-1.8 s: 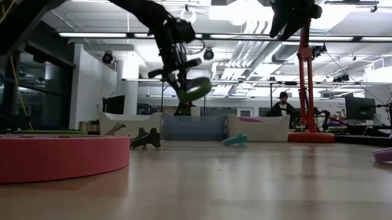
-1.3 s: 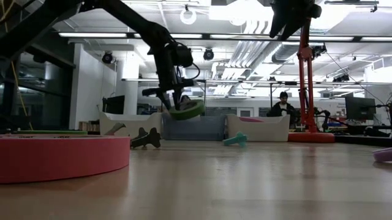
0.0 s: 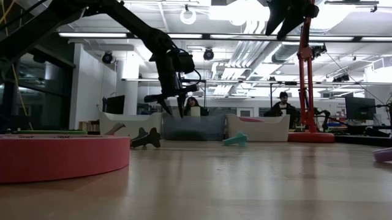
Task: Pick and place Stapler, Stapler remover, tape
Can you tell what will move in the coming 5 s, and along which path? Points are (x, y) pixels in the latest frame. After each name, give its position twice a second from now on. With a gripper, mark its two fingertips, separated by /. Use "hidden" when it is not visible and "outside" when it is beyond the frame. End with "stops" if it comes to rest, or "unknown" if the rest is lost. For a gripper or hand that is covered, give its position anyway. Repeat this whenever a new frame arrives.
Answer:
green tape roll: (52, 138) (52, 138) (52, 138) (52, 138) (52, 138) (52, 138) (52, 138) (52, 138) (49, 135) (111, 97) (161, 79)
robot's left gripper: (174, 120)/(182, 118) (178, 107)/(188, 104) (165, 87)/(173, 85) (158, 68)/(166, 66) (118, 68)/(127, 67) (82, 98)/(91, 100) (64, 121)/(78, 124) (57, 141)/(71, 143) (61, 141)/(66, 142) (126, 96)/(128, 94) (170, 74)/(172, 72)

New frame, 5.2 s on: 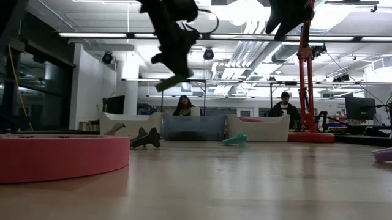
green tape roll: (174, 80) (193, 105) (191, 108) (188, 112) (187, 116) (189, 121) (191, 125) (192, 128) stops
robot's left gripper: (183, 79)/(186, 77) (205, 101)/(209, 99) (199, 110)/(203, 109) (196, 111)/(201, 110) (196, 113)/(203, 110) (196, 111)/(205, 108) (168, 81)/(175, 80) (152, 60)/(159, 57) (95, 70)/(101, 68) (81, 85)/(92, 77) (56, 121)/(66, 117)
robot's right gripper: (268, 34)/(276, 40) (267, 35)/(276, 40) (267, 35)/(276, 40) (267, 35)/(276, 40) (267, 35)/(276, 40) (267, 35)/(276, 40) (267, 34)/(276, 40) (270, 34)/(277, 41) (271, 35)/(278, 41) (272, 34)/(279, 41) (278, 28)/(285, 38)

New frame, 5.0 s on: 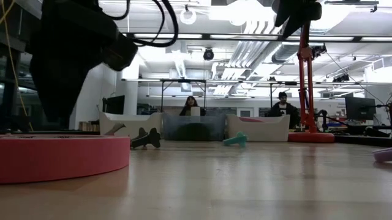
red tape roll: (58, 158) (58, 158) (53, 156) (96, 123) (138, 91) (174, 67) (185, 79) (196, 90) (199, 101) (195, 105) (193, 107)
robot's left gripper: (56, 121)/(66, 117) (42, 155)/(45, 161) (39, 161)/(40, 163) (51, 148)/(51, 149) (99, 102)/(103, 100) (167, 79)/(172, 77) (175, 81)/(180, 79) (182, 99)/(186, 97) (188, 107)/(192, 105) (179, 110)/(184, 109) (178, 111)/(183, 110)
robot's right gripper: (278, 28)/(285, 38) (287, 14)/(294, 28) (291, 7)/(298, 21) (293, 5)/(300, 20) (292, 5)/(299, 20) (285, 10)/(294, 22) (278, 25)/(287, 33) (276, 36)/(286, 40) stops

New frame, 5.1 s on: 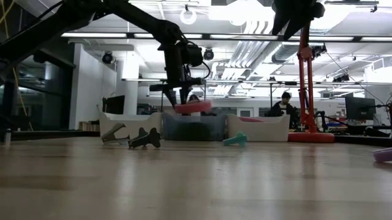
red tape roll: (193, 107) (194, 116) stops
purple stapler: (385, 155) (385, 155) (385, 155) (385, 155) (385, 155) (385, 155) (385, 155) (383, 149) (378, 140) (374, 130) (305, 64)
robot's left gripper: (177, 111)/(184, 110) (177, 106)/(188, 105) (172, 76)/(181, 74) (171, 51)/(179, 48) (143, 46)/(150, 41) (99, 47)/(103, 32) (86, 33)/(86, 13) (86, 31)/(86, 11) (86, 31)/(86, 11) (86, 30)/(86, 11) (121, 4)/outside
robot's right gripper: (274, 36)/(285, 40) (275, 36)/(285, 41) (279, 35)/(286, 41) (287, 33)/(292, 41) (295, 22)/(299, 34) (355, 58)/(347, 74) outside outside outside outside (303, 76)/(302, 81)

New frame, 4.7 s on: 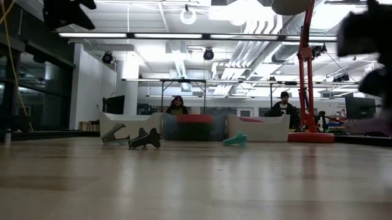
purple stapler: (372, 126) (261, 22) hidden hidden hidden hidden hidden (173, 12) (150, 63) hidden hidden
robot's left gripper: (95, 28)/(96, 8) outside outside outside outside outside outside (172, 9)/(175, 5) (149, 64)/(153, 62) (135, 100)/(140, 98) (130, 120)/(135, 120)
robot's right gripper: outside/(389, 136) (246, 24)/(246, 31) outside outside outside outside outside outside outside (254, 14)/(261, 23) (274, 34)/(282, 40)

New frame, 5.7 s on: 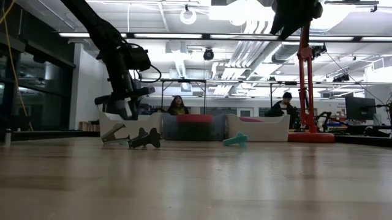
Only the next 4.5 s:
gray staple remover: (115, 134) (115, 134) (115, 134) (115, 134) (115, 134) (115, 134) (117, 134) (119, 134) (129, 119) (135, 110)
robot's left gripper: (129, 123)/(137, 122) (130, 116)/(142, 113) (118, 109)/(123, 104) (116, 108)/(114, 103) (112, 127)/(112, 124) (114, 135)/(114, 134) (116, 136)/(116, 136) (116, 136)/(117, 135) (123, 127)/(123, 126) (137, 103)/(138, 103)
robot's right gripper: (273, 35)/(281, 40) (274, 35)/(281, 40) (275, 35)/(280, 40) (275, 35)/(280, 40) (280, 46)/(284, 49) (276, 50)/(281, 54) (275, 50)/(280, 53) (275, 50)/(279, 53) (274, 49)/(278, 52) (271, 51)/(275, 55)

